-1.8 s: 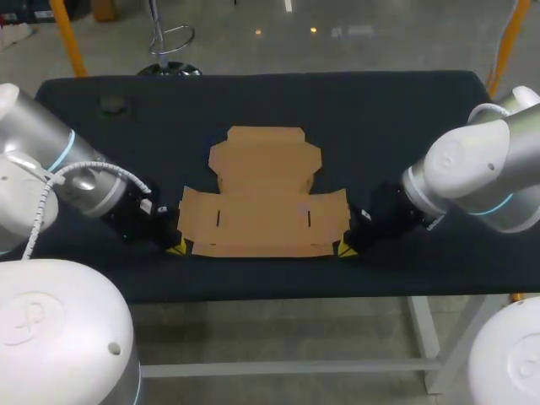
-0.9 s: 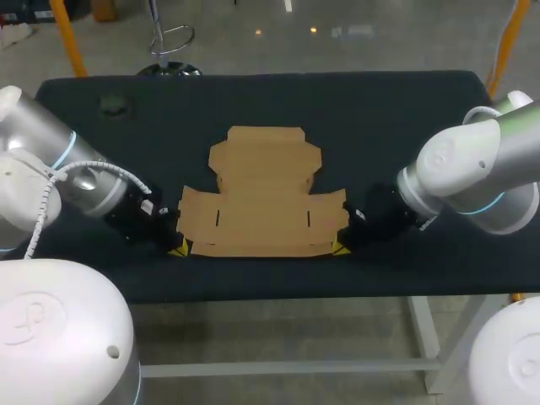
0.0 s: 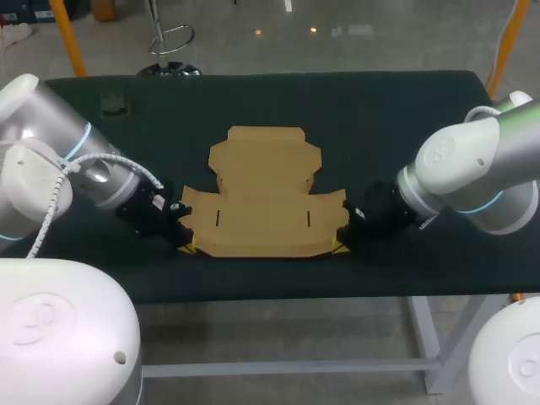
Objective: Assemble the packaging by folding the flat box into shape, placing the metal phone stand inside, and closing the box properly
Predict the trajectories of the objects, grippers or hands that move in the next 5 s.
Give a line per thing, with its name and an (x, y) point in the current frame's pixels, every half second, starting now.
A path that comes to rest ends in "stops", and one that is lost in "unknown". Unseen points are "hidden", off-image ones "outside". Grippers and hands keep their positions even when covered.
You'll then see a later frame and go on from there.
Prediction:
robot's left gripper: (189, 246) (194, 245) (197, 245) (202, 243) (209, 242) (216, 244) (219, 246) (222, 250) (224, 255) (226, 252) (217, 235)
robot's right gripper: (338, 248) (336, 249) (330, 244) (325, 243) (321, 242) (316, 242) (310, 246) (307, 247) (305, 252) (304, 247) (321, 239)

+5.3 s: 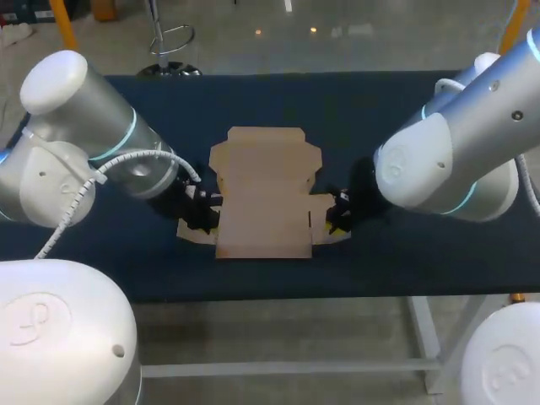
robot's left gripper: (210, 227) (200, 212) (188, 191) (190, 183) (186, 169) (183, 158) (182, 153) (181, 153) (180, 153) stops
robot's right gripper: (333, 229) (348, 208) (356, 190) (359, 187) (360, 172) (351, 161) (340, 157) (331, 155) (324, 156) (317, 158) (310, 157)

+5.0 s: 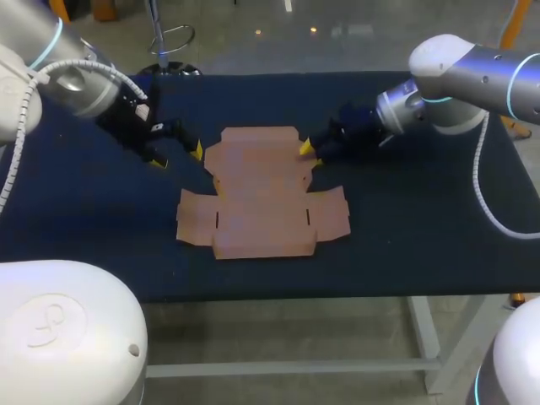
brown cardboard box: (262, 195) (262, 194) (263, 186) (268, 179) (272, 173) (275, 165) (272, 156) (272, 150) (267, 145) stops
robot's left gripper: (178, 156) (180, 159) (183, 157) (186, 152) (186, 151) (186, 143) (193, 120) (212, 106) (230, 101) (239, 101) (241, 104)
robot's right gripper: (310, 157) (307, 156) (308, 141) (317, 132) (318, 127) (323, 115) (326, 110) (329, 108) (326, 105) stops

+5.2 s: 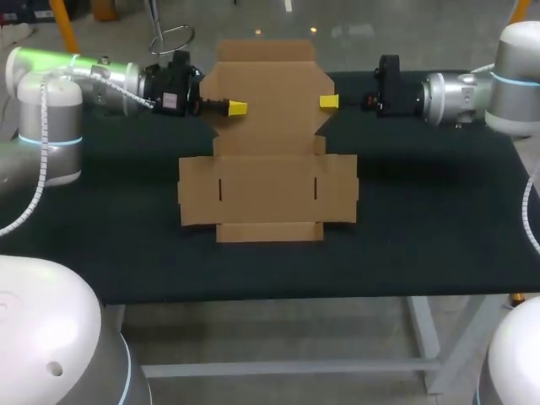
brown cardboard box: (267, 143) (266, 140) (264, 136) (269, 127) (272, 119) (273, 113) (273, 109) (273, 105) (278, 106) (283, 121) (283, 125)
robot's left gripper: (240, 104) (239, 106) (235, 102) (239, 91) (246, 82) (246, 79) (243, 77) (241, 74) (247, 76) (252, 90) (252, 95)
robot's right gripper: (326, 102) (327, 102) (338, 99) (369, 111) (392, 133) (394, 137) (377, 135) (377, 149) (383, 170) (383, 190) (368, 201)

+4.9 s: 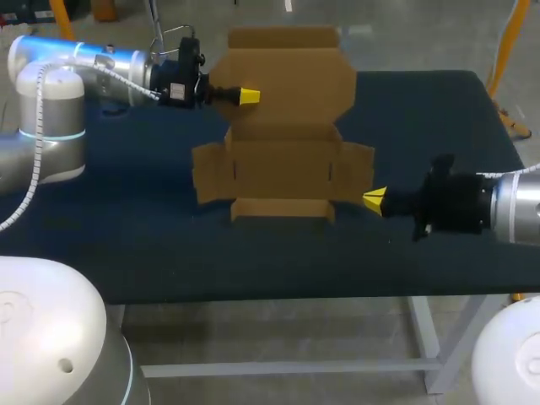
robot's right gripper: (372, 199) (356, 207) (349, 204) (328, 210) (311, 208) (302, 207) (290, 205) (280, 209) stops

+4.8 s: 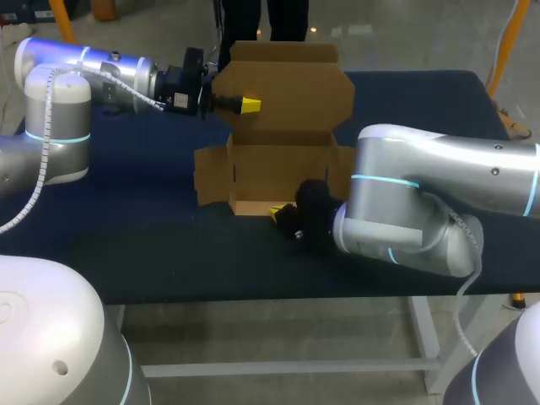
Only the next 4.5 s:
brown cardboard box: (282, 131) (282, 131) (282, 132) (283, 138) (283, 145) (283, 151) (282, 155) stops
robot's left gripper: (253, 103) (253, 104) (253, 104) (254, 116) (255, 127) (254, 137) (252, 143) stops

